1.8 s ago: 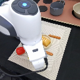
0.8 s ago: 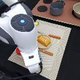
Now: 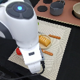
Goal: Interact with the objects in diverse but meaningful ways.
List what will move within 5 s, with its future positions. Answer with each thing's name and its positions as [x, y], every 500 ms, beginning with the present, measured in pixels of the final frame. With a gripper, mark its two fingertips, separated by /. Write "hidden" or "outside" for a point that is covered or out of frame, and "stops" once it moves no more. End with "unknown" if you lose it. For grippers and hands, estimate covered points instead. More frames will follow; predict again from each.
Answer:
gripper: [34, 64]/[30, 52] [36, 61]/[33, 49] [41, 56]/[40, 44] [45, 50]/[48, 39] [48, 44]/[52, 34] [50, 41]/[53, 31] [48, 40]/[54, 31] [46, 39]/[52, 31] [44, 40]/[50, 32] [42, 42]/[48, 34] [40, 44]/[46, 36]

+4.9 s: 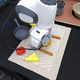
toy bread loaf: [43, 41] [43, 41] [43, 41] [45, 39] [49, 32] [53, 24] [55, 21] [53, 24] [52, 26] [52, 26] [53, 26]
gripper: [40, 43]/[46, 36] [40, 44]/[46, 36] [41, 43]/[45, 37] [42, 41]/[46, 37] [46, 34]/[49, 29] [52, 24]/[54, 19] [56, 21]/[56, 16] [54, 24]/[54, 20] [52, 28]/[52, 24] [56, 23]/[55, 17] [61, 15]/[57, 9]

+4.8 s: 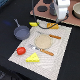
gripper: [59, 19]/[57, 13] [61, 13]/[57, 7] [59, 14]/[53, 9] [53, 18]/[48, 12] [48, 24]/[45, 17] [42, 32]/[40, 23] [34, 38]/[34, 29] [28, 44]/[29, 34] [23, 50]/[26, 39] [19, 54]/[23, 43] [18, 55]/[22, 44]

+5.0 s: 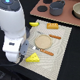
red tomato: [21, 51] hidden hidden hidden hidden hidden hidden [34, 14] [40, 9] [47, 4] [52, 0]
gripper: [19, 55]/[22, 44] [20, 55]/[23, 44] [20, 56]/[23, 45] [20, 54]/[22, 47] [21, 53]/[23, 45] [17, 44]/[19, 36] [21, 33]/[23, 26] [33, 18]/[33, 12] [45, 8]/[43, 3] [52, 2]/outside outside

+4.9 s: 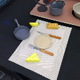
red tomato: [52, 0] [55, 0] hidden hidden [59, 1] [58, 2] [58, 6] [58, 9] [57, 9] [56, 9] hidden
gripper: outside outside outside outside outside [61, 3]/outside [62, 3]/outside outside outside outside outside

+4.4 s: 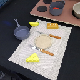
gripper: outside outside [60, 6]/[52, 1] [54, 17]/[47, 10] [48, 28]/[43, 20] [43, 40]/[39, 30] [38, 50]/[36, 39] [35, 58]/[34, 46] [33, 61]/[32, 49] [31, 65]/[31, 53] [31, 66]/[31, 54]

